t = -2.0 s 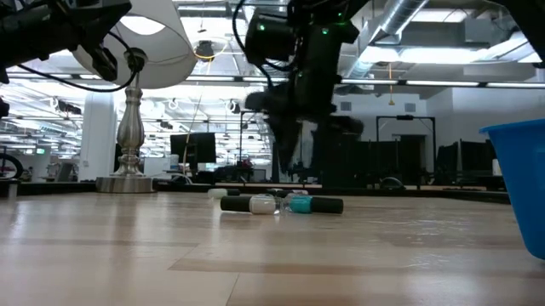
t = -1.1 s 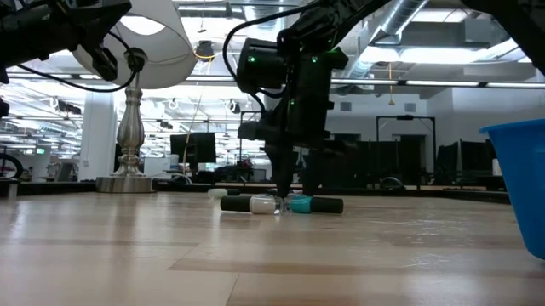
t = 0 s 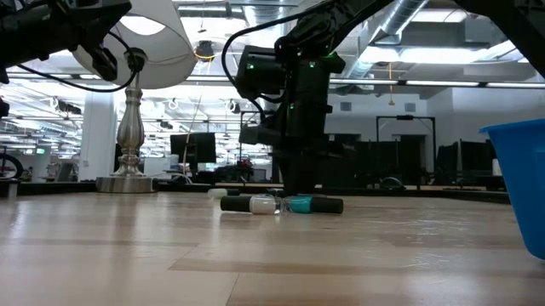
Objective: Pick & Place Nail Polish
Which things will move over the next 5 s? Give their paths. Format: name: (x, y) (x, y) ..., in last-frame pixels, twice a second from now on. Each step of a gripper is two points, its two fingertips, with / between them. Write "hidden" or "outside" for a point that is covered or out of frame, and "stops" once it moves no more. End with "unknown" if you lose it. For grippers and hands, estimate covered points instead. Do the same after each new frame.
pale nail polish bottle with black cap: (297, 199) (269, 146) (242, 93) (214, 40) hidden hidden hidden hidden hidden hidden hidden
robot's right gripper: (297, 213)/(304, 213) (281, 196)/(286, 196) (238, 132)/(242, 133) (201, 40)/(205, 44) outside outside outside outside outside outside outside

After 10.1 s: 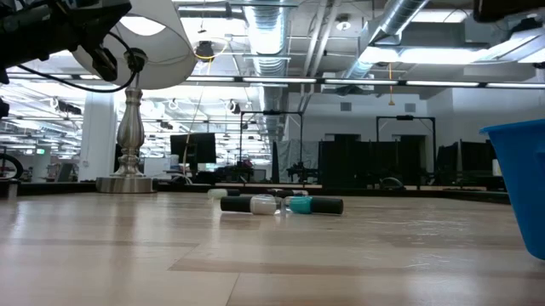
robot's right gripper: outside outside outside (335, 74)/(345, 94) (300, 124)/(309, 133) (300, 183)/(310, 183) (318, 224)/(325, 219) (329, 226)/(332, 223) (328, 209)/(329, 209) (286, 4)/(288, 9) outside

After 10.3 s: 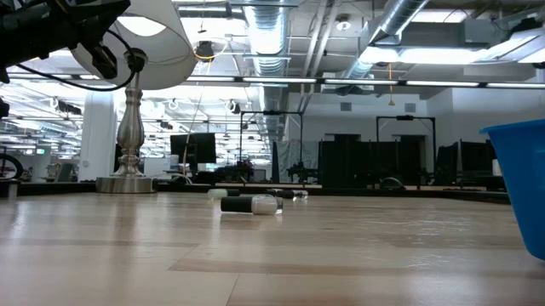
robot's right gripper: outside outside outside outside outside outside outside outside outside outside (365, 76)/(386, 93)

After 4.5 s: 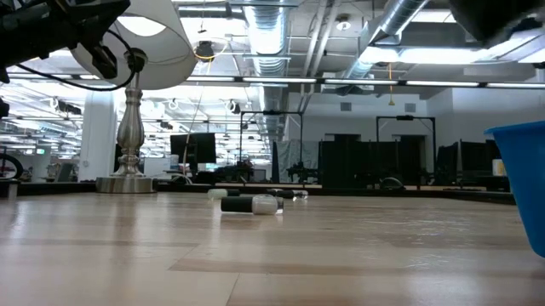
robot's right gripper: outside (365, 76)/(386, 93) (292, 86)/(310, 99) (266, 102)/(282, 112) (255, 134)/(273, 137) (259, 168)/(280, 169) (249, 166)/(263, 169) (235, 130)/(244, 135) (284, 129)/(281, 128) (274, 160)/(265, 155) (274, 168)/(264, 163)

